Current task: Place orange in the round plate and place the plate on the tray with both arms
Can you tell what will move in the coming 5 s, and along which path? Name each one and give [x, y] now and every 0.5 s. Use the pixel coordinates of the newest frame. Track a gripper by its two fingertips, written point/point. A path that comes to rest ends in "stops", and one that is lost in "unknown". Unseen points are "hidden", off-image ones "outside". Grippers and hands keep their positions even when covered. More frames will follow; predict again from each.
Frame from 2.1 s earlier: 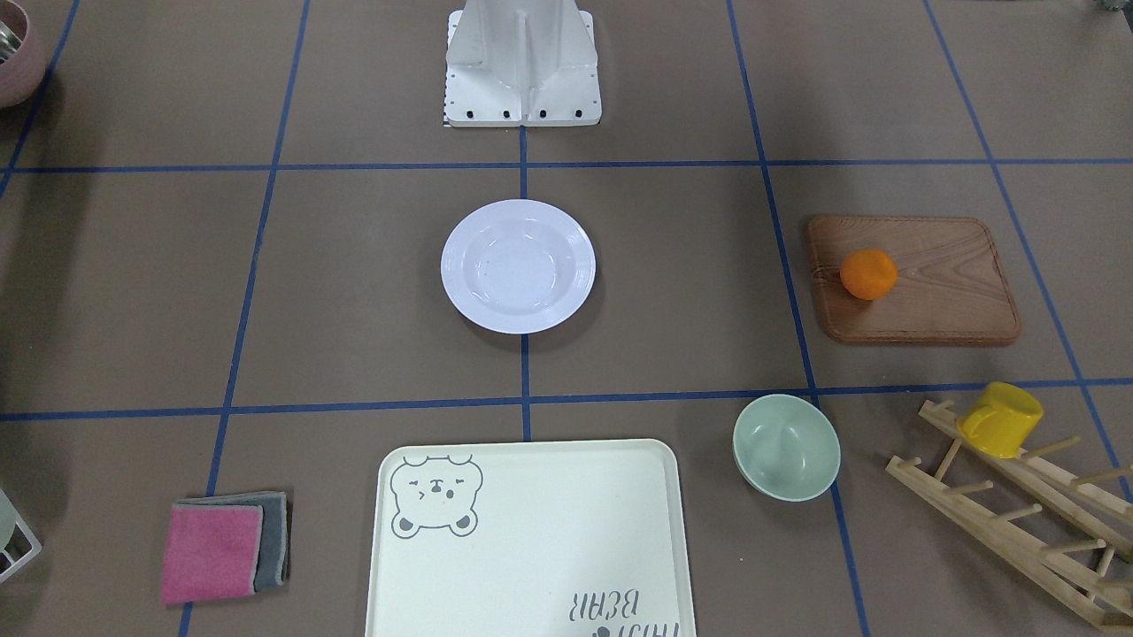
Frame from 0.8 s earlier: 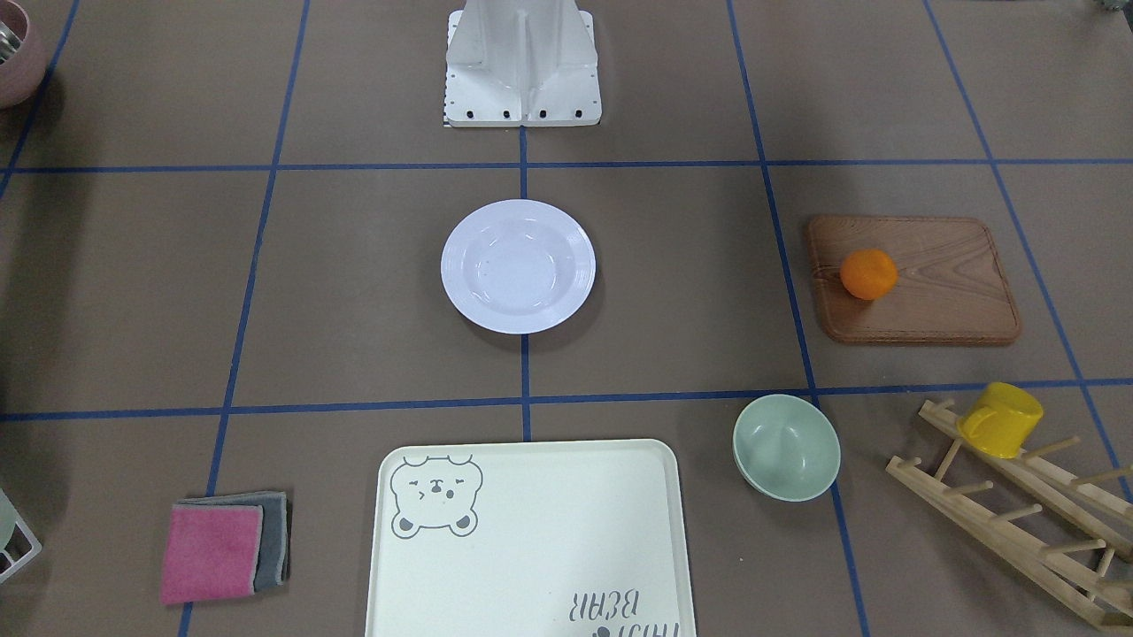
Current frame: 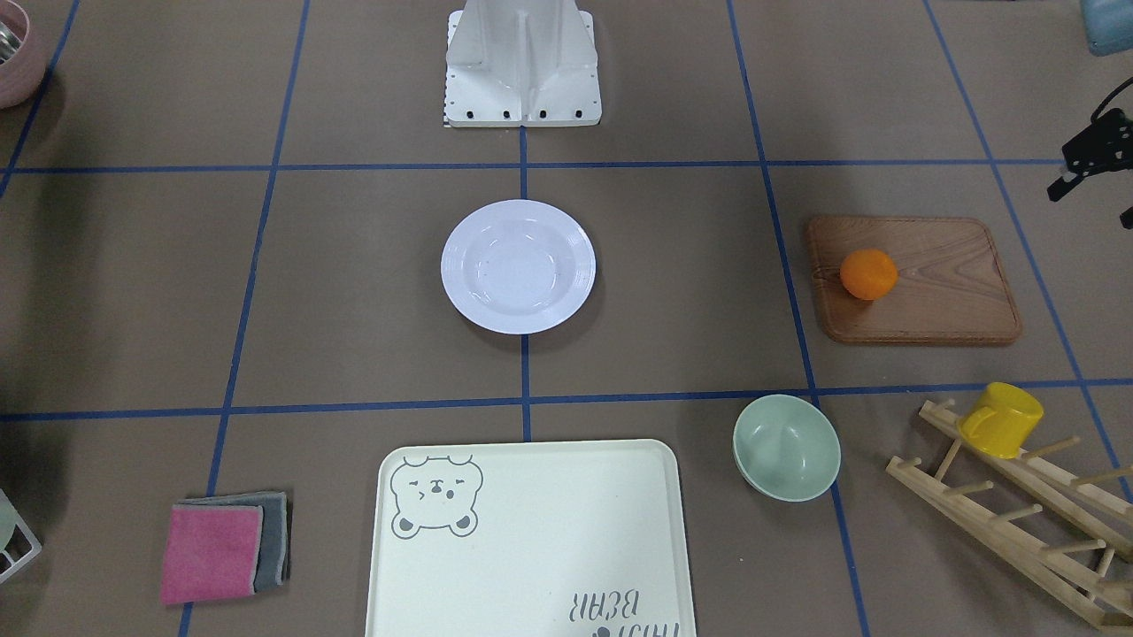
orange: [867, 274] [867, 274] [867, 274] [867, 274] [867, 274] [867, 274] [867, 274] [805, 265] [731, 256] [641, 254] [550, 252]
robot's left gripper: [1121, 224]/[1053, 199] [997, 247]/[936, 236] [917, 253]/[858, 246] [902, 260]/[843, 254] [896, 283]/[838, 278] [899, 289]/[840, 283] [894, 288]/[841, 282] [859, 274]/[810, 266] [734, 264]/[680, 263] [602, 269]/[549, 273] [555, 266]/[505, 271]

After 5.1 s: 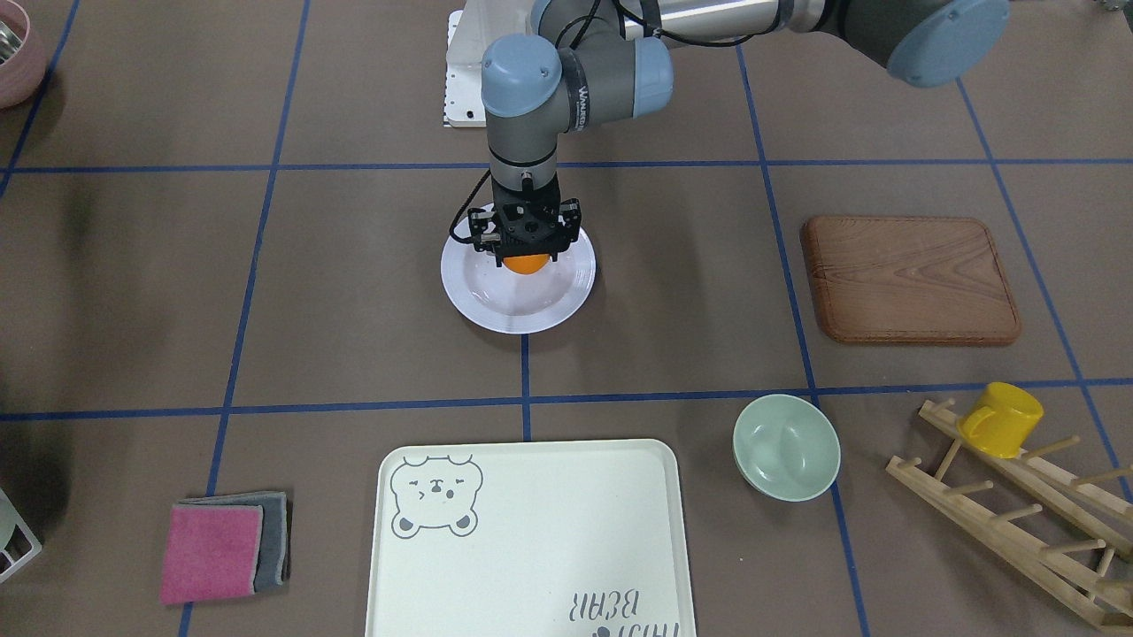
robot's left gripper: [551, 262]/[502, 267] [546, 264]/[496, 268] [568, 274]/[506, 278] [731, 305]/[662, 299] [1023, 296]/[941, 279] outside outside stops
robot's right gripper: outside outside [35, 263]/outside [129, 248]/[83, 257] [261, 226]/[227, 232] [358, 181]/[333, 191] [441, 179]/[423, 187] [472, 199]/[452, 204] [478, 238]/[459, 238] [478, 247]/[467, 246] [474, 249]/[470, 249]

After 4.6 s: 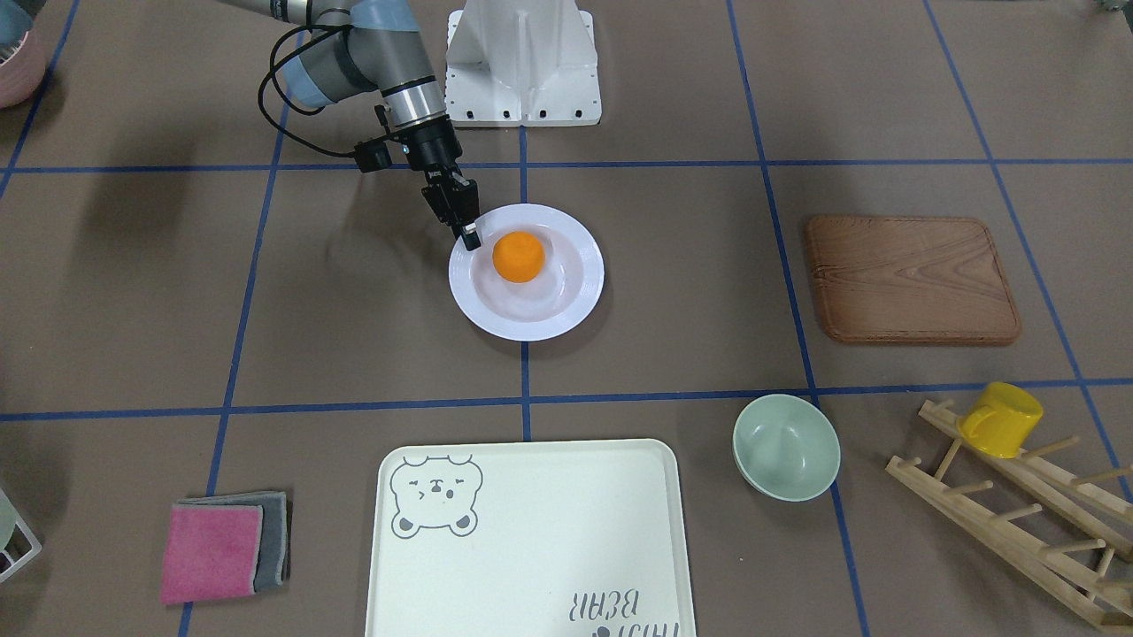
orange: [519, 257] [525, 266] [546, 288] [546, 384] [542, 493] [548, 549] [545, 570] [548, 563] [553, 557] stops
white round plate: [526, 273] [529, 279] [529, 278] [519, 369] [509, 478] [519, 527] [524, 545] stops
robot's right gripper: [476, 248]/[467, 247] [475, 249]/[472, 249] [474, 239]/[474, 240] [467, 294]/[467, 294] [456, 427]/[456, 426] [474, 495]/[474, 494] [497, 462]/[483, 452] [461, 412]/[410, 398] [289, 413]/[211, 405] outside outside

